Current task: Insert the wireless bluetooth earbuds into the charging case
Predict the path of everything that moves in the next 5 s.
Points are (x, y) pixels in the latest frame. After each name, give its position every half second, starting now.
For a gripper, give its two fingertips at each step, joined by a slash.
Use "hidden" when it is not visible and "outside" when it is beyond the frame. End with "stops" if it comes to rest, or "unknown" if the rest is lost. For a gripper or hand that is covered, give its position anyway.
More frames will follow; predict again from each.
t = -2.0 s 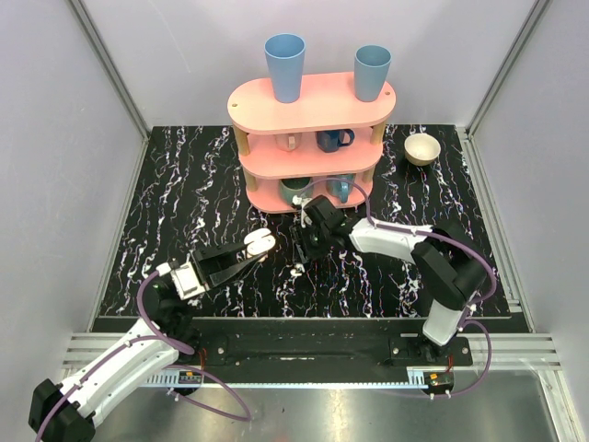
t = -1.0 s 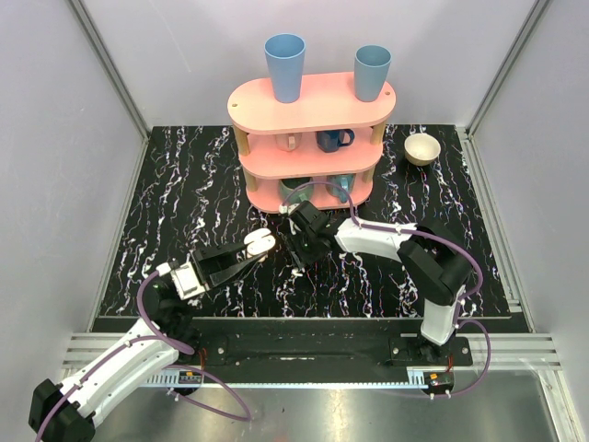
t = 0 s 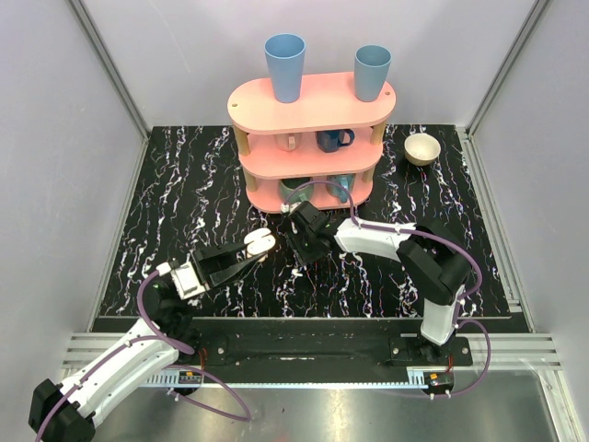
white charging case: (260, 242) (260, 242) (260, 242) (260, 242) (260, 242) (260, 241) (260, 237) (261, 233) stops
white earbud: (299, 267) (299, 267) (299, 267) (299, 267) (299, 267) hidden (319, 207) (308, 209) (287, 218) (275, 225) (273, 227)
left gripper: (256, 243)/(266, 253) (256, 243)/(266, 253) (256, 243)/(266, 253) (256, 243)/(266, 253) (256, 243)/(266, 253) (256, 242)/(267, 252) (257, 239)/(267, 249) (259, 235)/(269, 245) stops
right gripper: (297, 263)/(303, 266) (297, 263)/(303, 266) (297, 263)/(303, 266) (297, 264)/(303, 267) (297, 265)/(303, 268) (302, 259)/(308, 262) (311, 231)/(316, 231) (305, 213)/(310, 210) (284, 223)/(289, 217) (273, 230)/(279, 222) (271, 230)/(277, 223)

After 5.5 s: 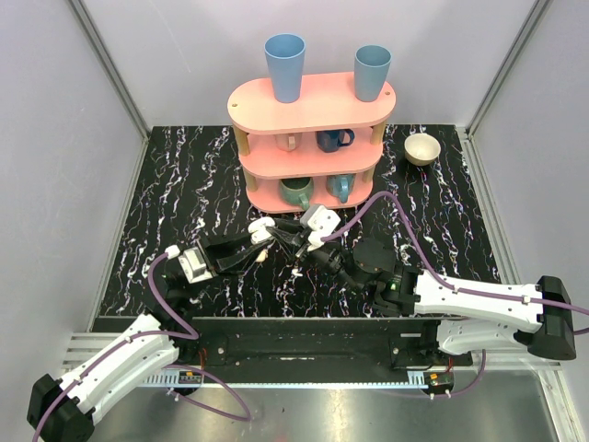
white charging case: (261, 229) (261, 229) (260, 227) (259, 225) (253, 223) (245, 223) stops
left gripper: (260, 232)/(271, 241) (259, 231)/(271, 240) (257, 230)/(268, 239) (255, 228)/(265, 237) (250, 226)/(260, 235) (242, 226)/(254, 234) stops
right gripper: (269, 231)/(274, 224) (268, 231)/(274, 224) (267, 232)/(274, 222) (268, 235)/(279, 217) (287, 233)/(304, 212) (303, 256)/(308, 231) (293, 276)/(296, 256) (295, 280)/(298, 263) (297, 283)/(299, 268) stops

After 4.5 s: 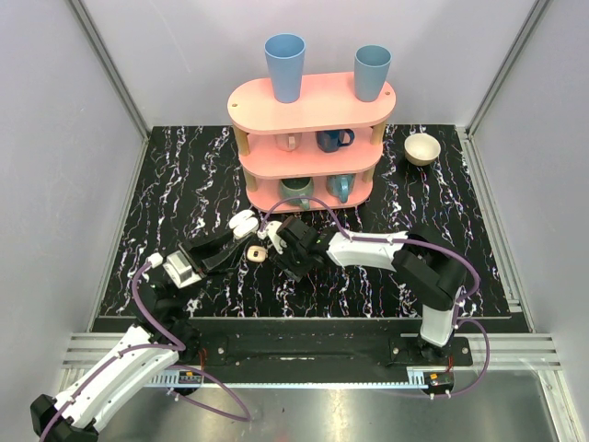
white charging case: (244, 224) (245, 223) (245, 223) (245, 223) (247, 222) (255, 217) stops
white earbud: hidden hidden hidden hidden hidden (279, 204) (267, 207) (255, 213) (250, 215) stops
left gripper: (241, 227)/(253, 235) (242, 226)/(254, 234) (242, 226)/(254, 234) (242, 226)/(254, 234) (244, 225)/(256, 233) (251, 221)/(263, 229) (250, 219)/(262, 227) stops
right gripper: (295, 281)/(299, 271) (296, 280)/(300, 272) (297, 278)/(301, 273) (298, 266)/(302, 263) (313, 213)/(318, 210) (282, 210)/(287, 205) (262, 211)/(270, 205) (251, 218)/(259, 211) (246, 220)/(255, 214) stops

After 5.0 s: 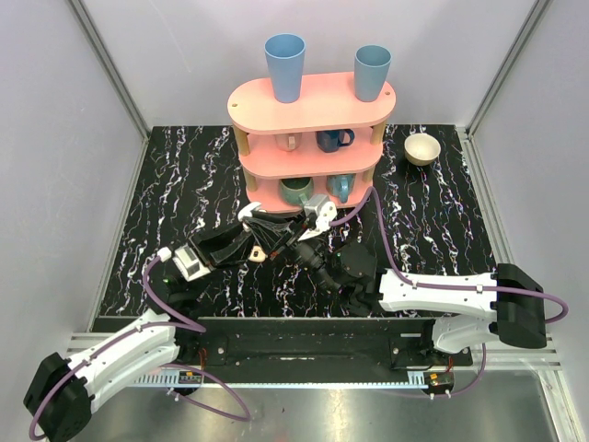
white charging case: (251, 215) (249, 212) (248, 211) (248, 214) (251, 217) (254, 218) (252, 219) (259, 224) (269, 232) (278, 238) (282, 239)
left gripper: (247, 220)/(258, 227) (245, 218)/(256, 226) (243, 217)/(254, 225) (243, 219)/(255, 226) (247, 222)/(259, 229) (249, 223)/(261, 230) (249, 224)/(261, 231) (256, 228)/(268, 235) (266, 234)/(277, 243) (275, 239)/(284, 249) (279, 238)/(288, 249)
right gripper: (244, 219)/(252, 212) (242, 221)/(252, 212) (243, 224)/(257, 210) (249, 218)/(268, 199) (251, 214)/(270, 196) (248, 226)/(266, 208) (258, 217)/(280, 198) (282, 214)/(293, 190) (316, 215)/(304, 184) (299, 225)/(281, 201) (294, 236)/(274, 214)

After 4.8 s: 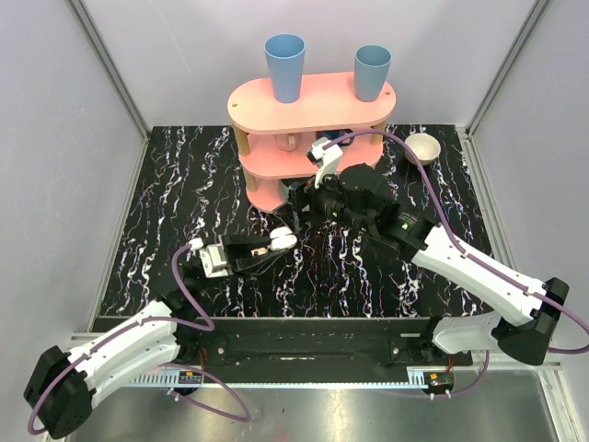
white charging case: (283, 239) (281, 240) (284, 225) (311, 236) (315, 243) (317, 251) (315, 253) (310, 254) stops
left gripper: (279, 239)/(288, 250) (278, 238)/(287, 249) (281, 222)/(290, 233) (306, 233)/(313, 242) (310, 238)/(318, 248) (312, 245)/(321, 254) (310, 248)/(319, 257) (306, 248)/(314, 257) (304, 244)/(309, 254) (292, 225)/(282, 247) (259, 218)/(253, 242)
right gripper: (294, 234)/(275, 211) (294, 239)/(272, 220) (319, 229)/(311, 203) (344, 234)/(338, 208) (349, 236)/(343, 208) (348, 236)/(343, 208) (350, 239)/(346, 212) (351, 239)/(348, 213) (353, 238)/(350, 211) (366, 231)/(363, 203) (396, 223)/(398, 197)

